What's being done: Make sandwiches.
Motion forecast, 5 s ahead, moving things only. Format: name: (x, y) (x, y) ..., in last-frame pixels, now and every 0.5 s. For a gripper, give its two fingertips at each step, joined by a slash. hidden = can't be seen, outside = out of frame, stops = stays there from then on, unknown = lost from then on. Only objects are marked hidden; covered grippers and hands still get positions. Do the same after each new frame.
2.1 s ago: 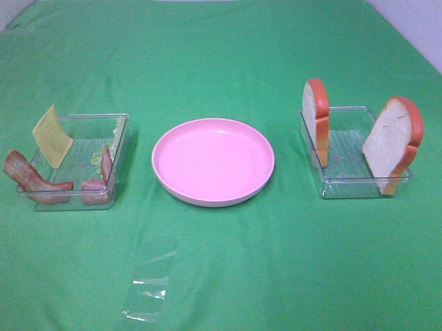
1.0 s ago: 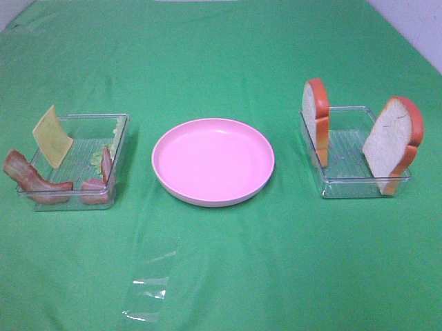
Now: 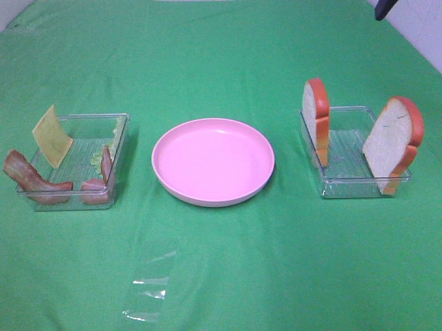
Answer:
white bread slice: (316, 122) (316, 122) (316, 122) (316, 122) (316, 122) (316, 122) (319, 124) (324, 126) (329, 108) (310, 83) (248, 98)
right gripper: (378, 19)/(441, 33) (318, 49)/(382, 58) (290, 85)/(348, 89) (283, 109)/(338, 113) (287, 120)/(331, 123) (298, 123)/(328, 122) (309, 126)/(331, 119) (316, 126)/(337, 118) (323, 106)/(346, 97) (304, 78)/(332, 72) (243, 94)/(274, 97)

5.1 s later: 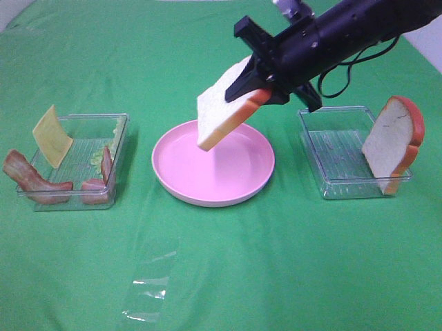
white bread slice: (231, 103) (205, 132) (204, 140) (210, 146) (215, 153) (220, 161) stops
right gripper: (227, 99)/(259, 104) (199, 128)/(226, 132) (198, 136)/(224, 139) (188, 133)/(233, 150) (216, 114)/(271, 127) (269, 87)/(328, 87) (387, 30)/(441, 43) (417, 48)/(441, 63) outside outside outside

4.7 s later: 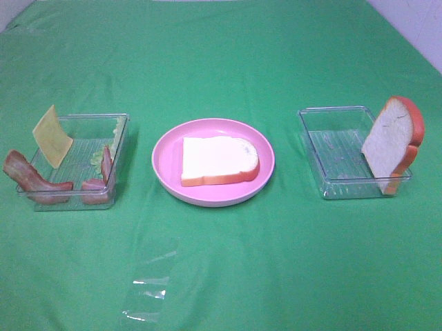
left gripper: outside outside outside outside (0, 74)/(48, 77) (52, 97)/(112, 102) (87, 128)/(147, 134) (98, 139)/(139, 144) (105, 143)/(133, 146) (111, 143)/(126, 146) (117, 136)/(124, 137)

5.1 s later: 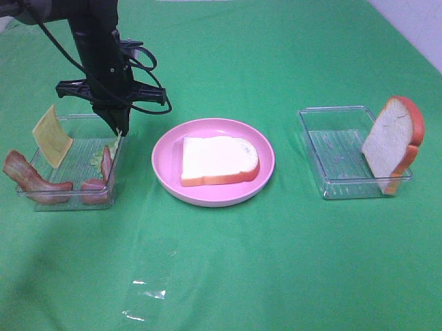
green lettuce leaf: (110, 144) (122, 128) (179, 98) (258, 117) (244, 137) (236, 144) (232, 146) (227, 152) stops
left gripper: (117, 134)/(124, 136) (122, 116)/(129, 118) (171, 83)/(178, 85) (250, 101)/(257, 103) (231, 122)/(238, 123) (219, 129)/(226, 131) (197, 122)/(222, 127) (161, 109)/(220, 118) (112, 84)/(184, 92) (53, 135)/(128, 142) (69, 166)/(134, 173)

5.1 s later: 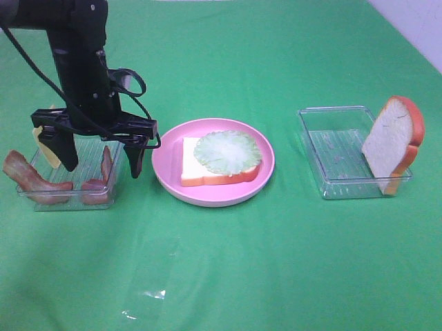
pink bacon strip: (100, 177) (100, 177) (99, 176) (133, 139) (187, 98) (212, 111) (237, 124) (249, 130) (253, 131) (262, 127) (257, 136)
left gripper: (71, 170)/(135, 177) (87, 171)/(123, 174) (99, 169)/(113, 170) (126, 127)/(133, 128) (170, 82)/(177, 83) (200, 97)/(206, 96) (230, 111)/(236, 108) (245, 118)/(251, 113) (251, 119)/(256, 114) (256, 118)/(262, 112) (238, 129)/(244, 125)

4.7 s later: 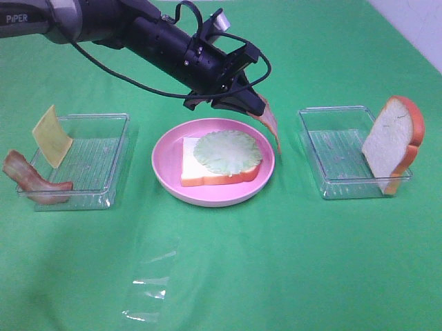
pink bacon strip: (269, 122) (246, 149) (232, 151) (220, 152) (209, 152) stops
reddish-brown bacon strip: (34, 181) (34, 181) (34, 181) (34, 181) (34, 181) (34, 181) (34, 181) (34, 181) (34, 181) (36, 181) (41, 171)
left gripper: (259, 115)/(264, 110) (219, 141)/(226, 139) (192, 122)/(217, 121) (167, 100)/(211, 100) (131, 85)/(189, 86) (33, 111)/(73, 114) (0, 148)/(40, 152) (0, 169)/(51, 172) (0, 174)/(47, 175) (10, 173)/(33, 174) (20, 159)/(28, 162)

